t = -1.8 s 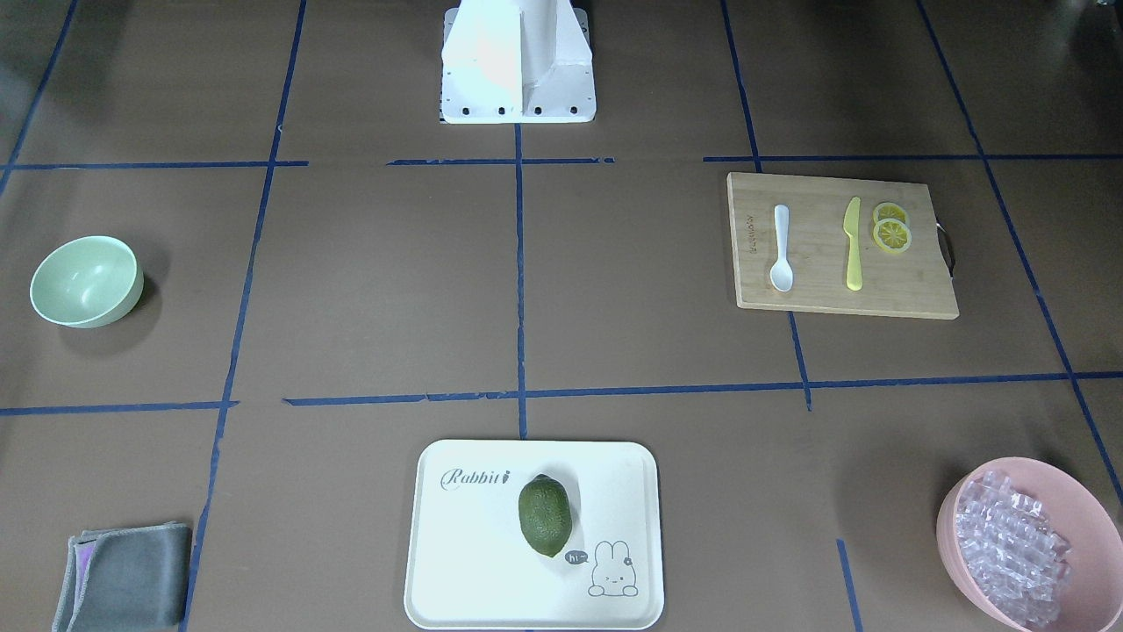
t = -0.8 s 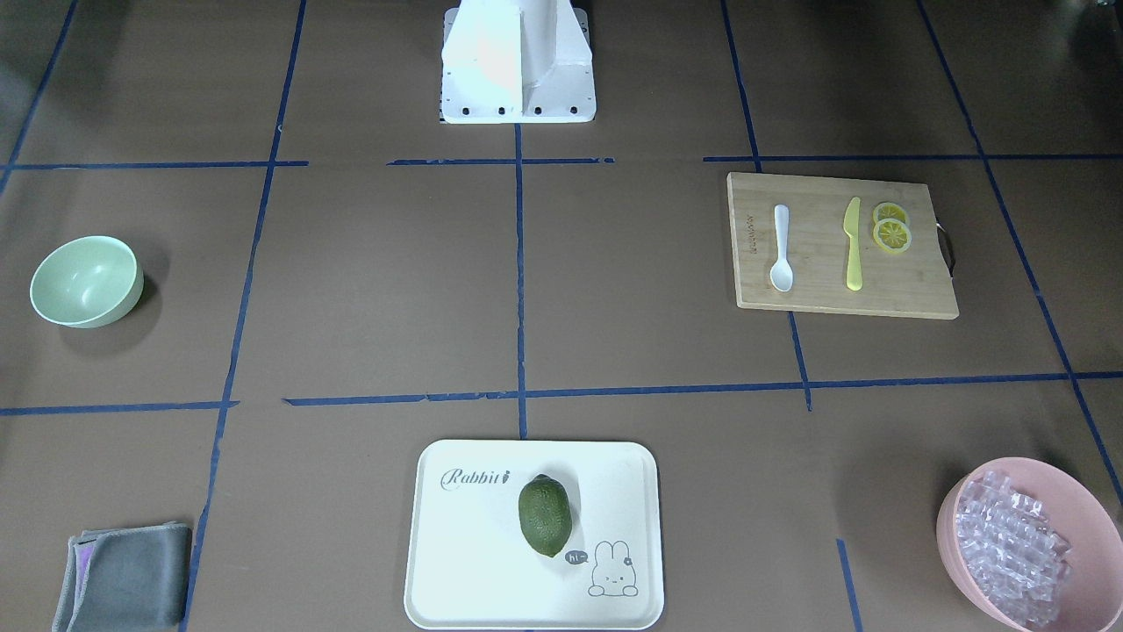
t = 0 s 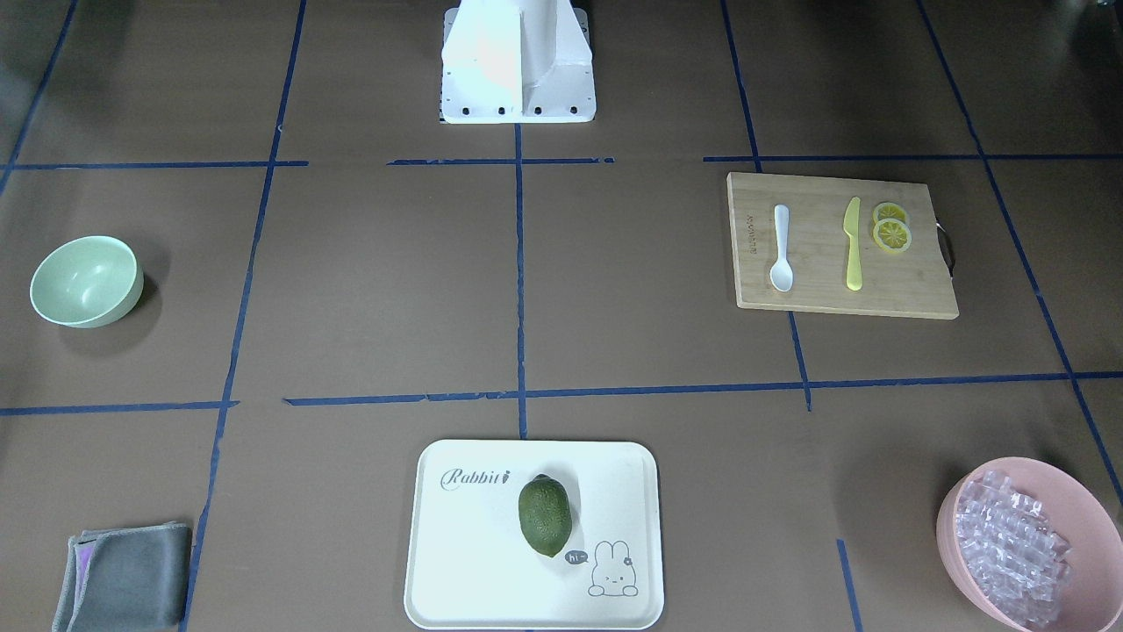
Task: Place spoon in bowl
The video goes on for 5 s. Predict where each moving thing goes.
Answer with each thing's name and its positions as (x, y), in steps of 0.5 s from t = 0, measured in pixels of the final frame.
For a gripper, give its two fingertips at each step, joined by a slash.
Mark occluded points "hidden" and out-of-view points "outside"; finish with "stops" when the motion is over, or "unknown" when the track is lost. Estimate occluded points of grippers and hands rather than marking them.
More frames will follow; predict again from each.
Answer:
mint green bowl: (86, 283) (86, 283) (86, 283) (86, 283) (86, 283) (96, 274) (116, 259) (188, 248) (393, 252) (495, 257) (529, 263)
robot's right gripper: outside outside (4, 290)/outside (70, 289)/(8, 290) (70, 284)/(11, 283) (61, 284)/(40, 284) (62, 269)/(59, 269) (123, 251)/(120, 251) (364, 245)/(361, 245) (470, 252)/(467, 251) (488, 257)/(485, 257)

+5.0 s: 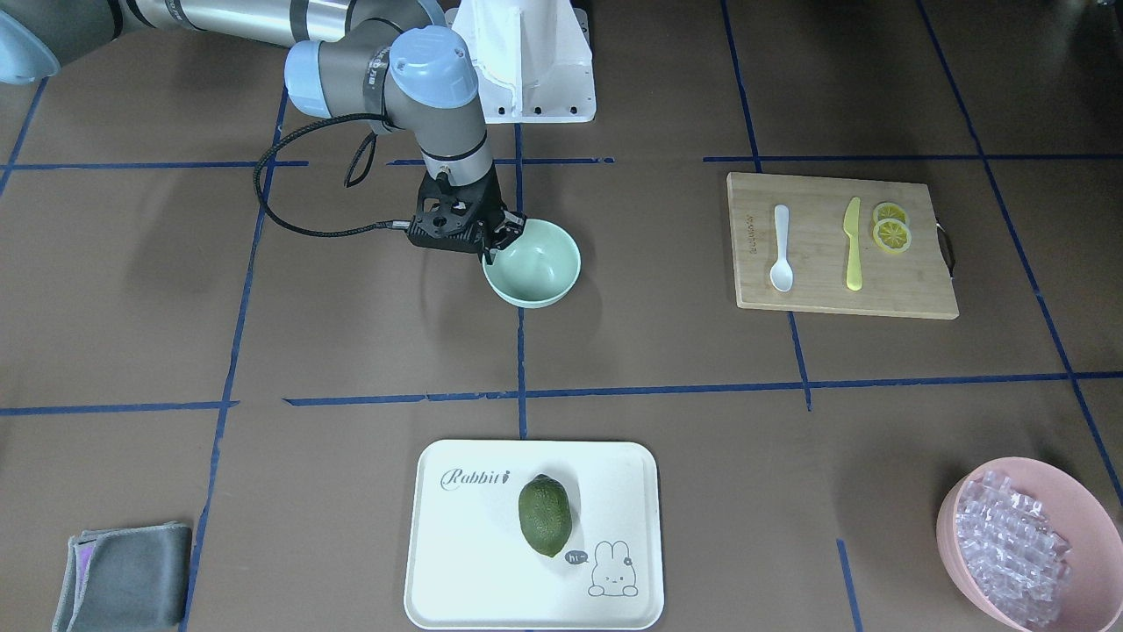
robot's left gripper: outside outside outside (1033, 220)/(965, 215) (909, 227)/(847, 225) (839, 233)/(780, 232) (818, 254)/(762, 253) (811, 256)/(760, 255) stops
robot's right gripper: (489, 257)/(485, 257) (509, 253)/(470, 249) (499, 261)/(438, 253) (431, 273)/(367, 270) (326, 284)/(254, 286) (185, 268)/(103, 279) (114, 268)/(28, 281) stops

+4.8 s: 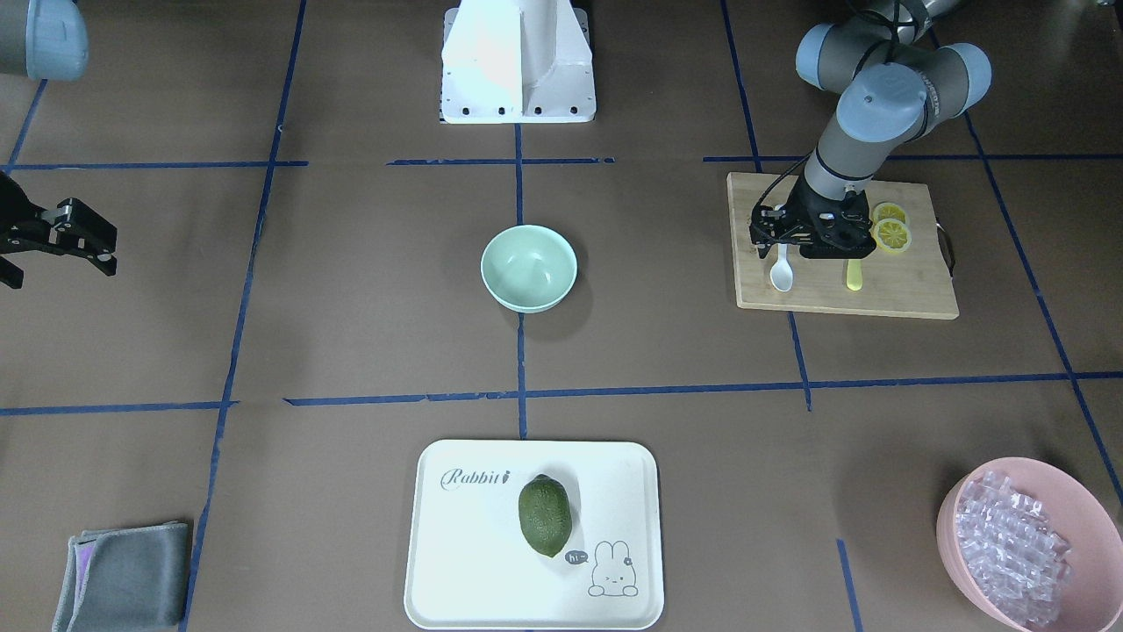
white plastic spoon: (781, 251) (780, 249) (757, 241) (690, 219) (622, 197) (561, 210) (539, 225) (534, 239) (528, 253) stops
robot's left gripper: (808, 257)/(762, 257) (798, 258)/(769, 258) (780, 247)/(772, 247) (754, 208)/(745, 208) (639, 190)/(630, 191) (553, 212)/(543, 213) (536, 219)/(527, 221) (532, 227)/(523, 228) (546, 229)/(508, 233) (573, 226)/(511, 233) (714, 229)/(648, 229)
robot's right gripper: (110, 269)/(24, 281) (108, 269)/(22, 281) (106, 269)/(19, 281) (101, 269)/(14, 281) (95, 270)/(8, 282) (95, 270)/(7, 282) (95, 271)/(7, 282) (95, 271)/(7, 283) (96, 272)/(8, 283) (94, 273)/(6, 284) (63, 274)/outside

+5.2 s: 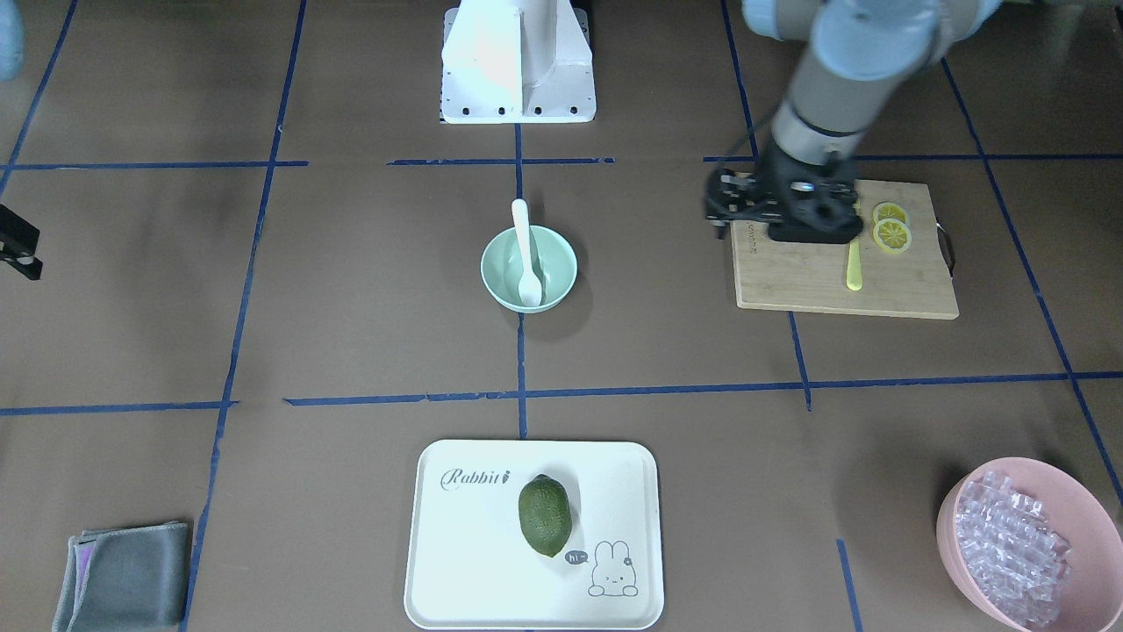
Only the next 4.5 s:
robot's left gripper: (788, 241)/(718, 237) (1041, 259)/(963, 250) outside/(1104, 251) outside outside outside outside stops
robot's right gripper: (35, 273)/outside outside outside stops

